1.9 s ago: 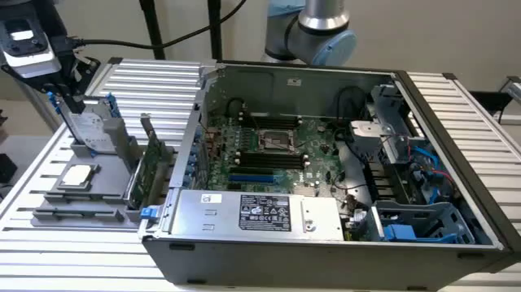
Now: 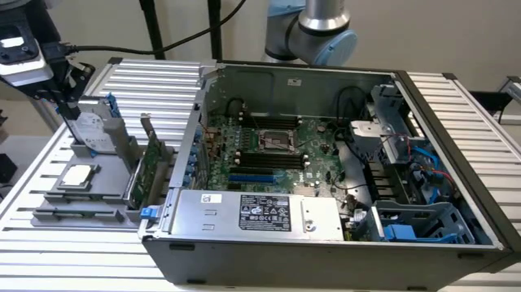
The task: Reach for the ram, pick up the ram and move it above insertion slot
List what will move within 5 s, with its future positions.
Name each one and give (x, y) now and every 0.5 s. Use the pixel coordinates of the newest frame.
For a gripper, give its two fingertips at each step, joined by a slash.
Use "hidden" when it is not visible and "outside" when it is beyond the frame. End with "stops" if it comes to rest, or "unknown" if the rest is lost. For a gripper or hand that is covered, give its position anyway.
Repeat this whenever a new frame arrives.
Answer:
black two-finger gripper: (71, 119)/(76, 118) (62, 129)/(67, 128) (52, 139)/(57, 138) (44, 146)/(49, 145) stops

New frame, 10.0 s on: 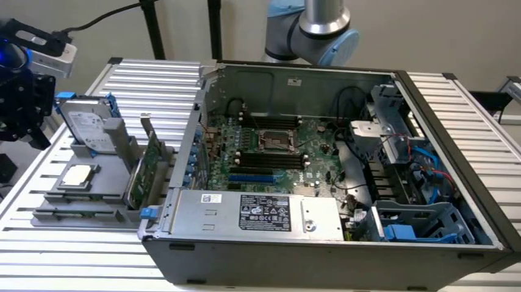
black two-finger gripper: (43, 148)/(47, 145) (43, 149)/(47, 145) (42, 149)/(47, 145) (42, 150)/(47, 145) (42, 152)/(48, 145) (42, 157)/(51, 146) (43, 161)/(54, 148) (44, 166)/(57, 149) (46, 171)/(59, 153) (48, 176)/(61, 158) (50, 181)/(63, 163)

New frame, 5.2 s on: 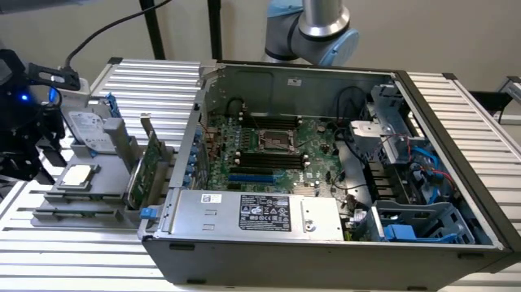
black two-finger gripper: (50, 183)/(64, 165) (53, 189)/(65, 171) (55, 194)/(67, 176) (58, 200)/(69, 182) (61, 204)/(72, 186) (64, 209)/(76, 191) (68, 213)/(80, 195) (72, 217)/(83, 199) (74, 220)/(84, 202) (76, 222)/(86, 205) (78, 224)/(87, 207)

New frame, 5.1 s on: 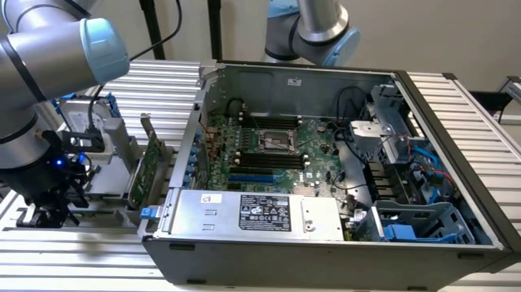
black two-finger gripper: (78, 225)/(87, 208) (79, 223)/(87, 208) (81, 221)/(86, 208) (82, 219)/(86, 209) (82, 218)/(86, 210) (83, 217)/(86, 211) stops

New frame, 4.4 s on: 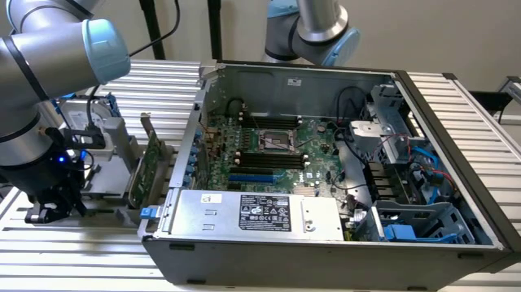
green RAM stick: (77, 216) (76, 214) (74, 211) (72, 209) (67, 202) (61, 195) (57, 187) (57, 178) (62, 169) (71, 161) (82, 150)
black two-finger gripper: (84, 216)/(85, 213) (82, 214)/(84, 211) (81, 212)/(82, 209) (79, 210)/(81, 207) (73, 204)/(75, 201) (68, 196)/(69, 193) (63, 189)/(65, 186) (64, 180)/(66, 177) (70, 171)/(71, 168) (79, 162)/(80, 159) (89, 151)/(91, 148)

